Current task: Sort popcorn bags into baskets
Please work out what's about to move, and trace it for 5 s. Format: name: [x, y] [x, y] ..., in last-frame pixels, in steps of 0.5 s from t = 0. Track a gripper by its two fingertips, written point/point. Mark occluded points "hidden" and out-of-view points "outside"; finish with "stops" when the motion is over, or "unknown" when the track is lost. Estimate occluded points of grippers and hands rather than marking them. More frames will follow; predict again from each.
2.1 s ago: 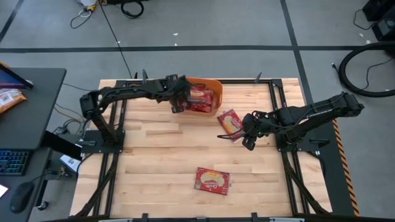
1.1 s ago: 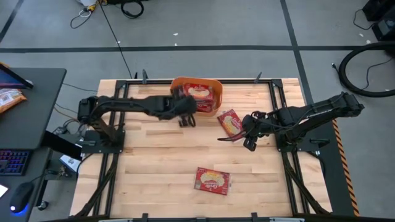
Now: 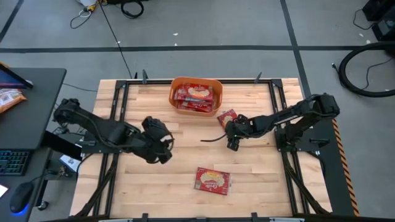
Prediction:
red popcorn bag: [231, 125] [230, 127] [228, 129] [228, 131] [214, 146] [209, 150] [209, 150] [209, 150] [209, 150] [209, 147] [209, 145]
robot's left gripper: [172, 133]/[175, 139] [169, 129]/[172, 134] [169, 130]/[172, 136] [170, 129]/[174, 134] [171, 126]/[175, 132] [176, 137]/[179, 143] [187, 150]/[188, 156] [194, 142]/[193, 148] [196, 140]/[193, 149] [195, 143]/[194, 146] [191, 144]/[191, 144]
robot's right gripper: [228, 138]/[231, 129] [228, 138]/[230, 132] [231, 140]/[231, 140] [229, 139]/[229, 139] [216, 128]/[216, 128] [212, 130]/[212, 128] [227, 144]/[227, 140] [237, 143]/[238, 140] [239, 144]/[240, 141] stops

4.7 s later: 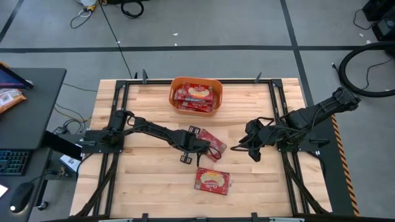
red popcorn bag: [210, 144] [209, 145] [209, 146] [209, 146] [209, 146] [209, 146] [209, 148] [209, 150] [207, 149] [205, 121] [203, 98]
robot's left gripper: [193, 145]/[193, 145] [192, 144]/[192, 144] [194, 143]/[194, 143] [194, 143]/[194, 143] [195, 143]/[195, 143] [196, 142]/[196, 144] [199, 145]/[198, 154] [195, 144]/[195, 148] [189, 147]/[189, 148] [190, 128]/[190, 129] [191, 94]/[191, 95]
robot's right gripper: [239, 146]/[240, 143] [238, 145]/[239, 141] [224, 155]/[225, 148] [220, 162]/[220, 151] [216, 160]/[217, 150] [216, 153]/[216, 150] [215, 154]/[216, 152] [211, 155]/[211, 153] [214, 160]/[214, 156] [227, 141]/[229, 133] [235, 128]/[239, 120]

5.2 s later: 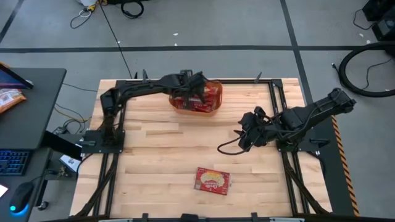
red popcorn bag: [212, 181] [212, 181] [212, 181] [212, 181] [212, 181] [212, 181] [212, 180] [212, 180] [209, 171] [217, 138] [217, 138]
robot's left gripper: [191, 89]/[191, 90] [191, 88]/[192, 96] [206, 141]/[207, 150] [206, 173]/[206, 183] [202, 174]/[204, 183] [195, 166]/[198, 174] [197, 159]/[201, 166] [195, 177]/[197, 186] [195, 179]/[198, 187] [196, 170]/[200, 178] [199, 151]/[204, 159]
robot's right gripper: [235, 131]/[239, 123] [236, 132]/[240, 125] [235, 142]/[238, 134] [238, 161]/[240, 153] [233, 189]/[236, 182] [226, 200]/[229, 194] [226, 196]/[226, 187] [221, 193]/[220, 184] [217, 164]/[217, 157] [217, 143]/[218, 137] [230, 144]/[230, 138]

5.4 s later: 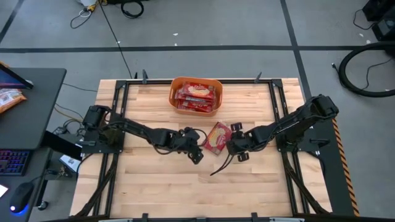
robot's left gripper: [197, 144]/[202, 150] [197, 142]/[203, 149] [197, 147]/[202, 153] [203, 145]/[207, 153] [195, 132]/[199, 140] [187, 129]/[191, 136] [203, 147]/[203, 154] [205, 143]/[205, 152] [204, 141]/[203, 151] [202, 146]/[202, 147] [201, 140]/[201, 141]
robot's right gripper: [232, 144]/[231, 139] [230, 141]/[229, 135] [227, 138]/[227, 137] [227, 139]/[227, 139] [221, 127]/[221, 127] [219, 134]/[219, 132] [230, 146]/[230, 143] [246, 153]/[246, 150] [249, 157]/[249, 153] [249, 157]/[249, 154] [246, 153]/[247, 149]

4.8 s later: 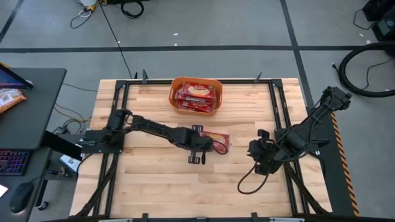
red popcorn bag: [214, 142] [216, 125] [208, 104] [202, 92] stops
robot's left gripper: [201, 145]/[201, 145] [201, 123]/[201, 123] [195, 88]/[195, 88] [188, 88]/[189, 89] [187, 88]/[189, 94] [176, 89]/[178, 95] [168, 92]/[171, 98] [166, 97]/[169, 104] [163, 100]/[166, 106] [167, 103]/[169, 110] [186, 118]/[187, 126]
robot's right gripper: [248, 155]/[248, 152] [246, 151]/[246, 148] [245, 151]/[245, 148] [243, 152]/[244, 149] [241, 146]/[242, 143] [247, 138]/[247, 138] [249, 133]/[249, 133] [257, 123]/[257, 123] [256, 125]/[256, 125] [251, 131]/[251, 131] [251, 125]/[251, 124]

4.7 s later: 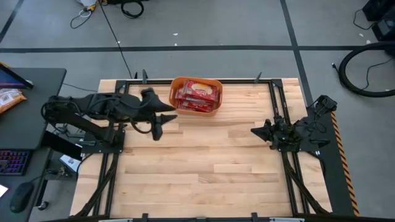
robot's left gripper: [176, 109]/[178, 115] [184, 121]/[185, 128] [166, 120]/[166, 126] [154, 123]/[153, 127] [150, 119]/[150, 123] [151, 119]/[152, 125] stops

